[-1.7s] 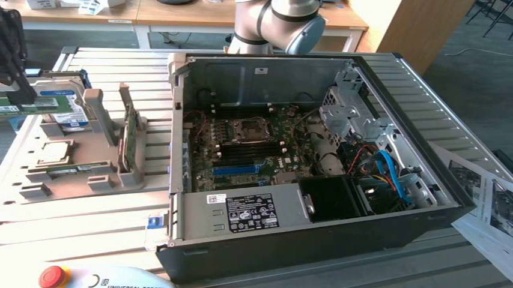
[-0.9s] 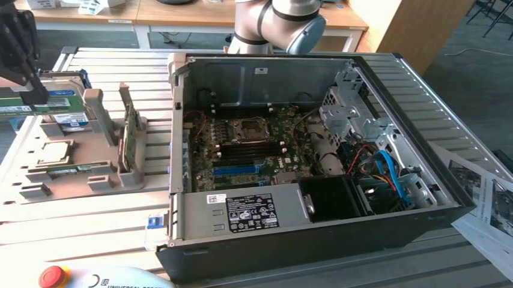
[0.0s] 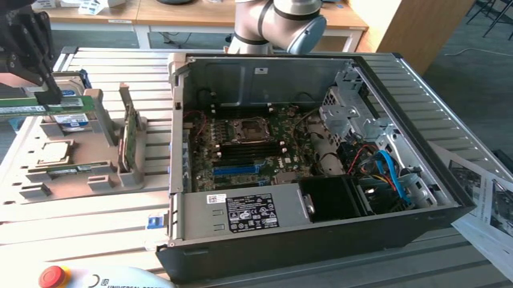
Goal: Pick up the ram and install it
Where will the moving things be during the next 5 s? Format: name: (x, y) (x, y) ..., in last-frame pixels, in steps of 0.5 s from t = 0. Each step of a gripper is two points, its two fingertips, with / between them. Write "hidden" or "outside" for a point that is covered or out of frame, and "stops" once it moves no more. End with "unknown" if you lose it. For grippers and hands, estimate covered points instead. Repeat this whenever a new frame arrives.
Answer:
green RAM stick: (34, 106) (41, 106) (48, 106) (56, 107) (64, 107) (71, 107) (80, 107) (88, 107) (97, 108) (105, 108) (113, 108)
gripper: (53, 100)/(53, 101) (60, 101)/(60, 102) (67, 101)/(67, 102) (74, 101)/(74, 102) (82, 101)/(81, 102) (89, 101)/(88, 102) (96, 101)/(96, 102) (104, 101)/(104, 103) (112, 102)/(112, 103) (121, 102)/(120, 103) (129, 102)/(128, 103)

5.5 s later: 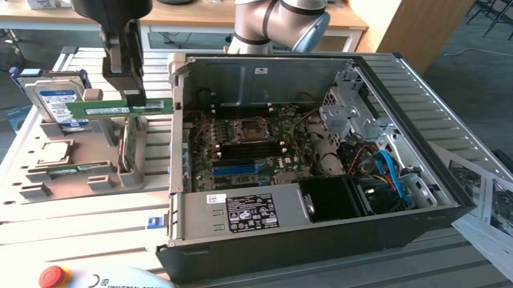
green RAM stick: (121, 108) (129, 108) (137, 108) (144, 108) (152, 109) (159, 109) (167, 109) (174, 109) (182, 109) (191, 109) (199, 110)
gripper: (136, 102)/(136, 103) (144, 102)/(144, 103) (152, 102)/(152, 103) (159, 102)/(159, 104) (166, 103)/(166, 104) (174, 103)/(174, 104) (181, 103)/(181, 104) (189, 103)/(189, 104) (196, 103)/(196, 104) (205, 103)/(205, 104) (214, 104)/(214, 105)

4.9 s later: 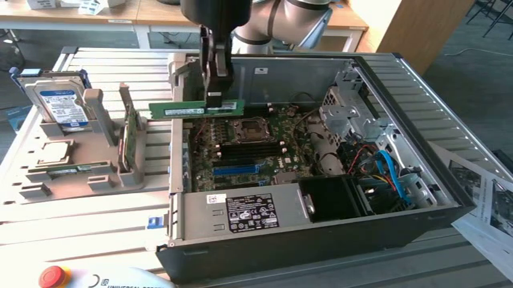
green RAM stick: (197, 110) (206, 110) (215, 110) (222, 110) (229, 110) (234, 111) (240, 111) (246, 111) (251, 111) stops
gripper: (212, 103)/(212, 104) (221, 104)/(221, 105) (229, 104)/(230, 105) (237, 104)/(237, 105) (244, 104)/(245, 105) (250, 104)/(251, 105) (256, 105)/(257, 106) (262, 105)/(262, 106) (267, 105)/(267, 106) stops

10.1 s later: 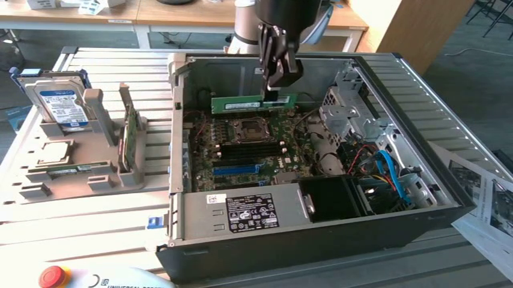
green RAM stick: (253, 104) (253, 102) (252, 99) (251, 97) (251, 94) (250, 91) stops
gripper: (267, 97)/(268, 98) (266, 95)/(267, 96) (266, 92)/(266, 93) (265, 90)/(265, 90) (264, 87)/(264, 88) (263, 84)/(263, 85) stops

